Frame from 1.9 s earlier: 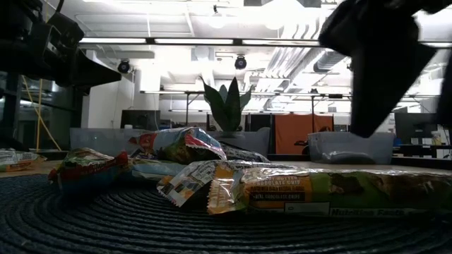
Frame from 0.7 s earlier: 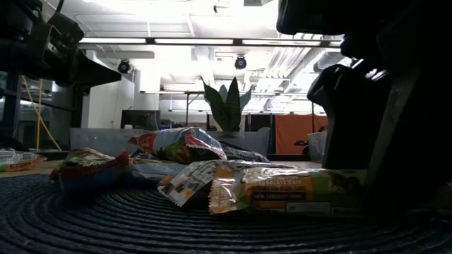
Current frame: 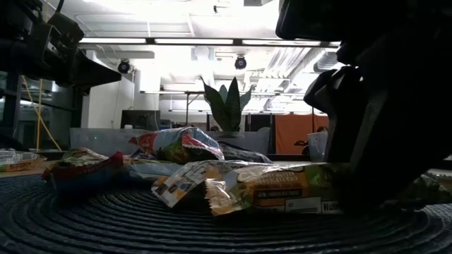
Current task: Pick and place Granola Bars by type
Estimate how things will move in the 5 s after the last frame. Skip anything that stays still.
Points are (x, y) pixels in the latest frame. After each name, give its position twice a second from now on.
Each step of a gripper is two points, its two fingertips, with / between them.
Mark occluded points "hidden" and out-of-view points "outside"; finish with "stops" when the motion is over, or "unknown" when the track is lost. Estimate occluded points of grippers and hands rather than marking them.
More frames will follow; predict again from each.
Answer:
green and orange granola bar: (332, 188) (339, 164) (311, 75) hidden hidden (325, 38) (348, 68) (355, 93) (351, 121) (339, 133) (341, 138)
white printed granola bar: (247, 182) (258, 184) stops
red and white granola bar: (241, 156) (251, 157) (256, 157) stops
robot's right gripper: (359, 230)/(337, 217) (367, 188)/(350, 187) (282, 33)/(277, 51) outside outside (323, 49)/(327, 49) (355, 69)/(358, 67) (360, 97)/(359, 96) (357, 125)/(356, 123) (343, 131)/(342, 129) (352, 131)/(351, 129)

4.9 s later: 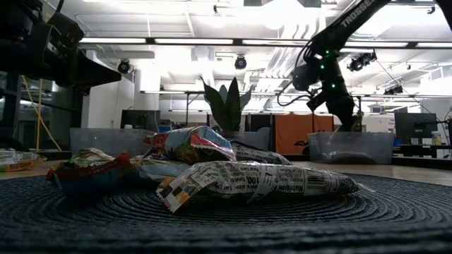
green and orange granola bar: (340, 137) (342, 143) (343, 149) (345, 155) stops
robot's right gripper: (351, 130)/(350, 129) (353, 131)/(352, 129) (348, 116)/(349, 114) (326, 80)/(329, 85) (307, 22)/(305, 39) outside outside/(299, 1) (319, 40)/(290, 66) (297, 104)/(273, 115) (279, 149)/(258, 151) (294, 170)/(272, 167)

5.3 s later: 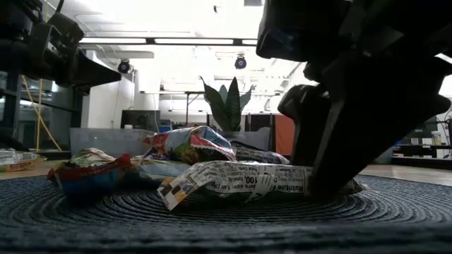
white printed granola bar: (261, 183) (256, 182) hidden hidden hidden hidden hidden hidden hidden (347, 77) (355, 110)
red and white granola bar: (256, 157) (253, 157) (260, 157) (266, 158) (272, 159) stops
robot's right gripper: (318, 208)/(295, 200) (313, 209)/(296, 203) (314, 179)/(305, 181) (217, 5)/(218, 29) outside outside outside outside (329, 40)/(333, 42) (354, 81)/(357, 80) (369, 107)/(369, 105)

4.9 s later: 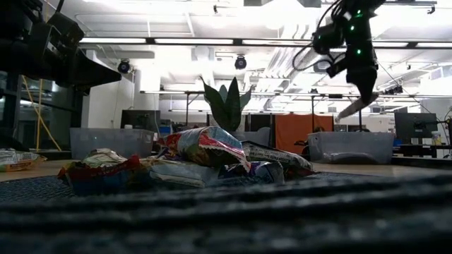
white printed granola bar: (357, 107) (351, 125) (345, 140) (338, 144) (344, 148) stops
robot's right gripper: (368, 103)/(368, 101) (369, 122)/(368, 120) (355, 134)/(354, 132) (349, 136)/(348, 135) (352, 136)/(351, 133) (350, 125)/(351, 121) (336, 94)/(340, 94) (307, 42)/(311, 48) outside outside (270, 38)/(255, 47)

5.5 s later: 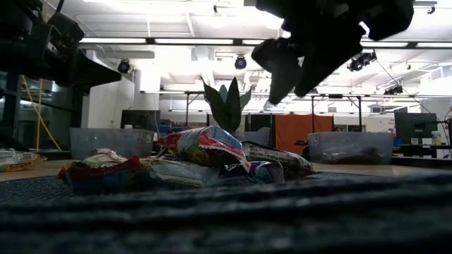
red and white granola bar: (272, 159) (272, 159) (272, 159) (272, 159) (279, 159) (287, 139) (251, 35) hidden hidden hidden hidden
robot's right gripper: (295, 96)/(274, 102) (291, 137)/(271, 137) (289, 157)/(269, 155) (285, 176)/(267, 173) (287, 177)/(277, 177) (297, 162)/(293, 163) (245, 35)/(245, 42) outside outside outside (216, 26)/(218, 28)

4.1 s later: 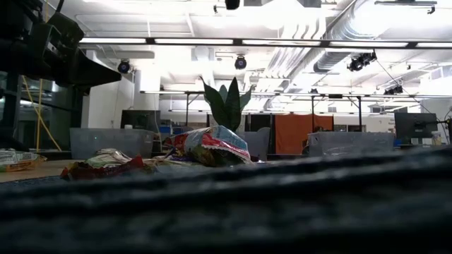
red and white granola bar: hidden hidden hidden (219, 94) (222, 120) (222, 134) (225, 136) hidden hidden hidden hidden
robot's right gripper: outside outside (219, 39)/(220, 41) (223, 99)/(224, 100) (225, 123)/(226, 122) (224, 138)/(225, 137) (227, 141)/(229, 139) (226, 142)/(229, 139) (219, 110)/(224, 110) (200, 63)/(203, 77) (204, 38)/(200, 57)

